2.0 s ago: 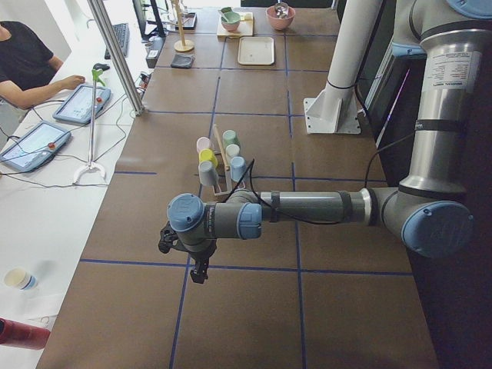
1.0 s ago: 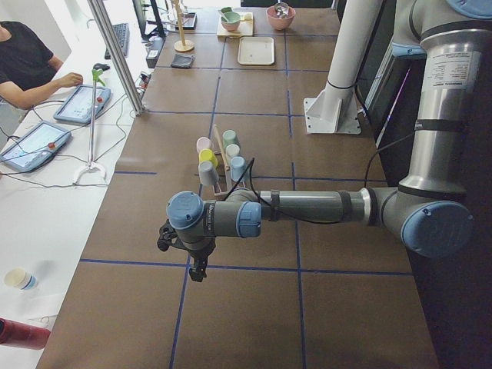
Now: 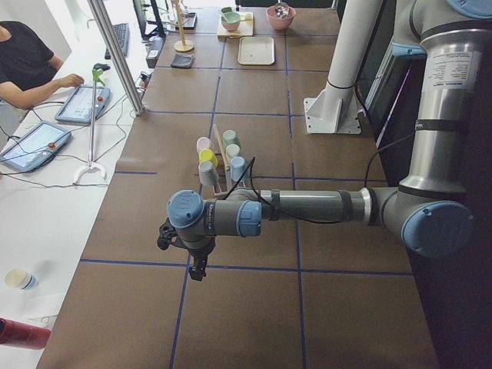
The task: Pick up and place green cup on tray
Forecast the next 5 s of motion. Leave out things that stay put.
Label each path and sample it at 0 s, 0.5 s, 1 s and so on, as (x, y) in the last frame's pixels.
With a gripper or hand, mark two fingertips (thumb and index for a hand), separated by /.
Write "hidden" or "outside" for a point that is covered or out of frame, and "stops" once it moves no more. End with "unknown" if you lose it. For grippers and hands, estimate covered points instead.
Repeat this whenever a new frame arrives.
cream rectangular tray: (256, 51) (256, 51) (256, 51) (256, 51) (255, 51) (254, 51) (252, 50) (248, 49) (244, 54) (240, 72) (241, 89)
robot's right gripper: (239, 12)/(240, 6) (247, 25)/(248, 20) (253, 35)/(255, 29) (257, 40)/(258, 33) (259, 41)/(261, 35) (261, 40)/(261, 38) (260, 39)/(260, 38) (257, 35)/(257, 35) (249, 34)/(249, 34) (243, 52)/(243, 52) (250, 77)/(250, 77)

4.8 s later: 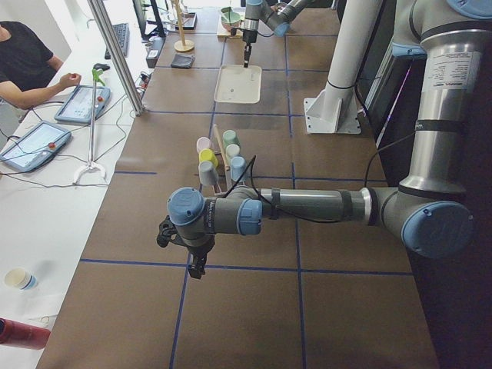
cream rectangular tray: (238, 84) (246, 98) (253, 113) (255, 117) stops
robot's left gripper: (202, 272)/(212, 245) (202, 272)/(212, 245) (202, 272)/(211, 245) (198, 264)/(208, 238) (190, 230)/(202, 206) (201, 168)/(218, 152) (208, 134)/(229, 127) (216, 123)/(237, 129) (233, 119)/(252, 131) (238, 114)/(254, 128) (236, 114)/(248, 129)
robot's right gripper: (246, 68)/(246, 68) (257, 89)/(257, 88) (261, 94)/(261, 94) (258, 92)/(258, 88) (248, 75)/(251, 68) (242, 63)/(244, 56) (240, 51)/(240, 43) (239, 41)/(239, 34) stops

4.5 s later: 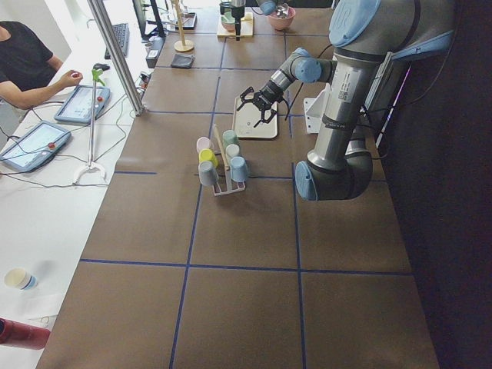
robot's left gripper: (238, 113)/(253, 128) (236, 115)/(248, 129) (235, 121)/(245, 134) (233, 127)/(242, 139) (229, 134)/(239, 145) (226, 138)/(237, 150) (226, 139)/(236, 150) (225, 140)/(235, 151) (225, 140)/(234, 151) (224, 141)/(232, 149) (222, 139)/(229, 148)

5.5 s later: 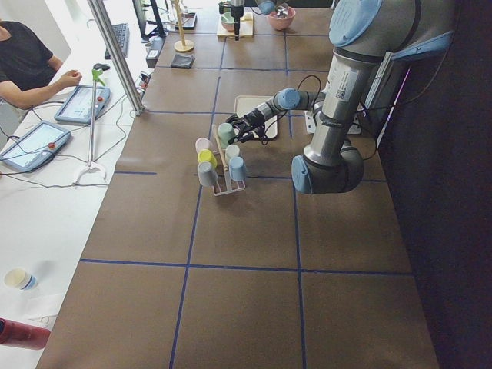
green cup: (227, 134) (227, 130) (227, 117) (228, 103) (235, 95) (243, 87) (242, 89) (239, 91) (237, 94) (243, 101) (245, 104)
robot's left gripper: (221, 134)/(228, 144) (221, 130)/(229, 140) (222, 122)/(230, 132) (221, 102)/(230, 115) (228, 95)/(239, 106) (234, 87)/(245, 90) (237, 80)/(246, 77) (235, 76)/(244, 70) (232, 92)/(240, 85) (237, 105)/(245, 98) (241, 107)/(249, 99)

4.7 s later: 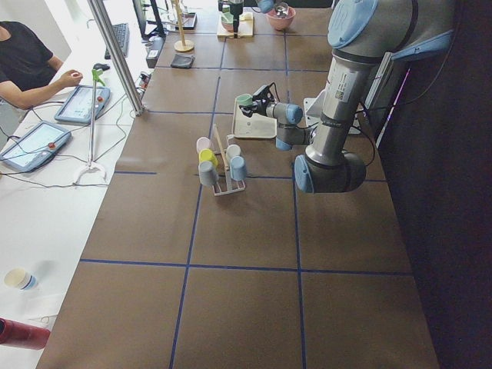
hand on the left: (77, 71)/(82, 75) (77, 71)/(82, 75) (77, 71)/(82, 75) (77, 71)/(82, 75) (77, 71)/(82, 75) (77, 71)/(82, 75) (77, 71)/(82, 75) (76, 71)/(82, 75) (73, 68)/(78, 72) (27, 38)/(32, 35) (5, 29)/(7, 25)
robot's left gripper: (240, 107)/(248, 99) (241, 106)/(249, 99) (241, 107)/(249, 99) (241, 108)/(250, 100) (241, 106)/(251, 96) (241, 93)/(252, 83) (237, 77)/(249, 68) (214, 79)/(227, 70) (187, 106)/(200, 92) (174, 160)/(185, 140) (173, 231)/(185, 207)
robot's right gripper: (237, 38)/(237, 31) (237, 38)/(237, 31) (237, 38)/(237, 31) (237, 38)/(237, 31) (237, 38)/(237, 31) (237, 38)/(237, 31) (236, 38)/(237, 31) (236, 34)/(236, 28) (235, 34)/(235, 27) (234, 34)/(235, 28) (232, 29)/(232, 22)

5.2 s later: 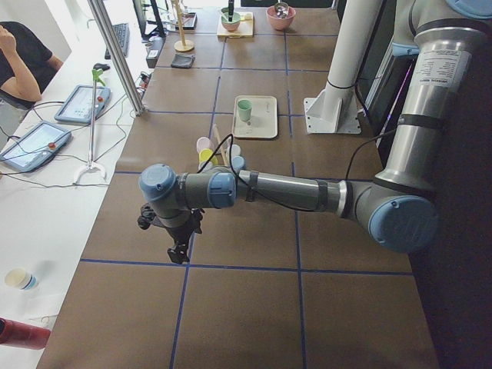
robot's left gripper: (185, 257)/(197, 232) (202, 273)/(210, 245) (200, 270)/(209, 242) (201, 269)/(210, 241) (211, 277)/(218, 249) (218, 282)/(224, 253) stops
robot's right gripper: (231, 23)/(231, 17) (238, 13)/(237, 6) (248, 7)/(246, 1) (250, 2)/outside stops

